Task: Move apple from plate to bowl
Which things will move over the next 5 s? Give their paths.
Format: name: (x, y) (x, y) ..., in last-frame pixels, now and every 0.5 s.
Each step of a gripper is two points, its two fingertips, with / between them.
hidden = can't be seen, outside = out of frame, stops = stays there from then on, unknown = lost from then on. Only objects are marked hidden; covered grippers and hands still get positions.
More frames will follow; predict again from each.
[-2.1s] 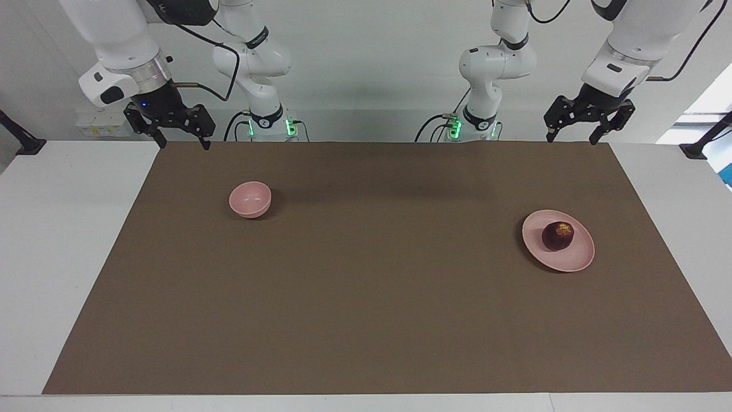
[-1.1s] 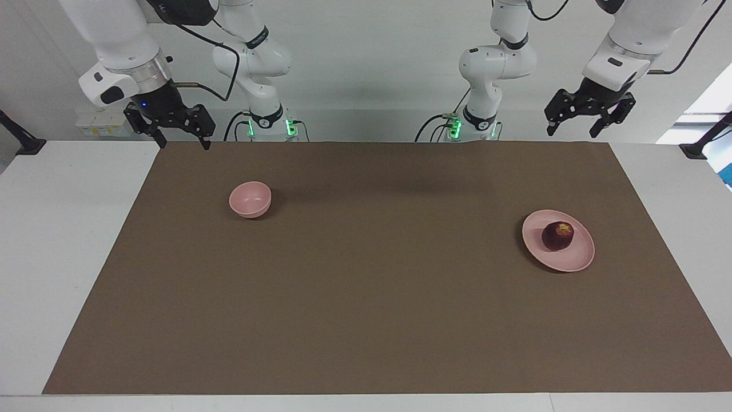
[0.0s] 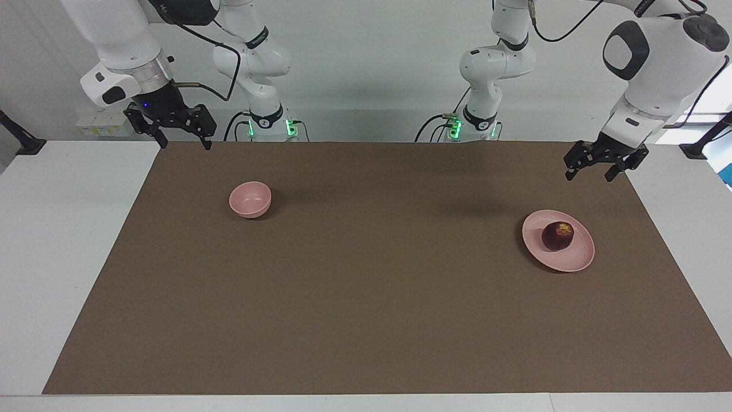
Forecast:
dark red apple: (557, 236) (557, 236) (557, 236) (557, 236) (556, 239) (547, 231) (522, 209) (481, 195) (446, 178) (417, 163) (412, 161)
robot's left gripper: (571, 178)/(608, 179) (557, 222)/(590, 222) (544, 233)/(574, 232) (545, 236)/(574, 235) (545, 238)/(568, 238) (543, 240)/(566, 242) (512, 204)/(531, 212) (472, 190)/(489, 202) (435, 169)/(449, 184) (409, 154)/(424, 169) (403, 155)/(418, 171)
robot's right gripper: (166, 145)/(207, 146) (167, 145)/(208, 147) (171, 144)/(212, 145) (200, 151)/(237, 151) (222, 153)/(257, 153) (267, 149)/(295, 154) (307, 154)/(329, 165) (353, 157)/(370, 172) (385, 161)/(397, 182) (403, 166)/(414, 188) (407, 160)/(418, 183)

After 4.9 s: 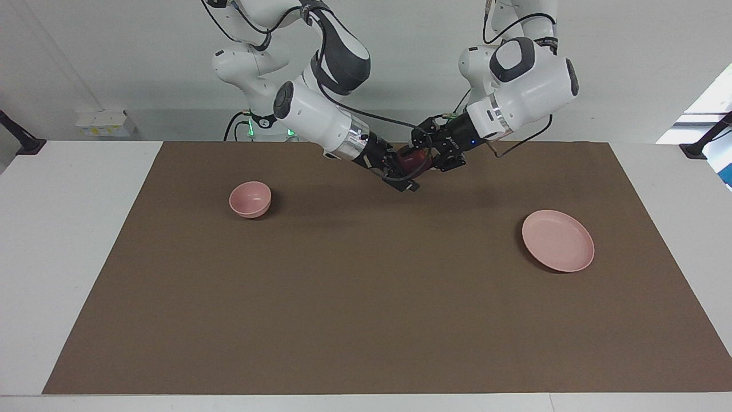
dark red apple: (412, 161) (414, 161) (411, 159) (367, 161) (323, 166) (275, 175) (252, 190) (249, 198) stops
robot's left gripper: (404, 154)/(419, 170) (401, 156)/(417, 171) (398, 154)/(413, 169) (402, 142)/(425, 161) (482, 149)/(517, 156) (535, 150)/(575, 151) (551, 158)/(592, 158) (550, 157)/(591, 157) (557, 150)/(597, 150) stops
robot's right gripper: (405, 164)/(415, 186) (412, 157)/(421, 175) (408, 155)/(417, 174) (367, 158)/(374, 176) (318, 160)/(331, 176) (265, 174)/(282, 187) (243, 186)/(260, 196) (243, 194)/(259, 203) (225, 184)/(252, 195) (186, 178)/(222, 181) (167, 156)/(208, 159)

